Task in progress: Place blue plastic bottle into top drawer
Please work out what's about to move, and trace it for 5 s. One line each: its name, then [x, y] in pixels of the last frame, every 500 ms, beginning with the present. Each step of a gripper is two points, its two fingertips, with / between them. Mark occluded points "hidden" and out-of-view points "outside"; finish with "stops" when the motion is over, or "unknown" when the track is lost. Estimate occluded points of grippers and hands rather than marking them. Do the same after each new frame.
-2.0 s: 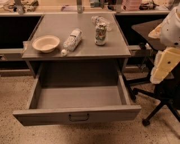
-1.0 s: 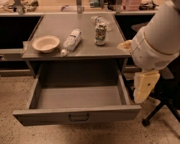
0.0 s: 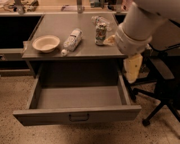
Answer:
robot gripper with yellow fingers: [104, 42]/[131, 81] [88, 35]/[116, 63] [85, 34]/[113, 61] [81, 32]/[110, 57] [73, 26]/[103, 47] [64, 27]/[95, 42] [57, 32]/[88, 42] [62, 35]/[84, 44] [66, 38]/[81, 44] [68, 39]/[79, 46] [69, 39]/[78, 47]

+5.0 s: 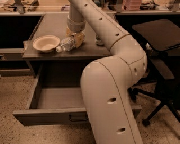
plastic bottle with blue and white label: [71, 42] [72, 44] [67, 43] [64, 44] [61, 49] [60, 70] [60, 78] [63, 79] [67, 82] [69, 85] [70, 87]
robot gripper with yellow fingers: [69, 39]/[78, 47] [69, 40]/[78, 48] [65, 39]/[73, 48] [65, 40]/[70, 51] [64, 46]/[66, 57] [64, 66]/[64, 78] [64, 74]/[63, 86] [65, 76]/[65, 87] [69, 80]/[68, 90] [71, 82]/[70, 92] [71, 84]/[70, 94]

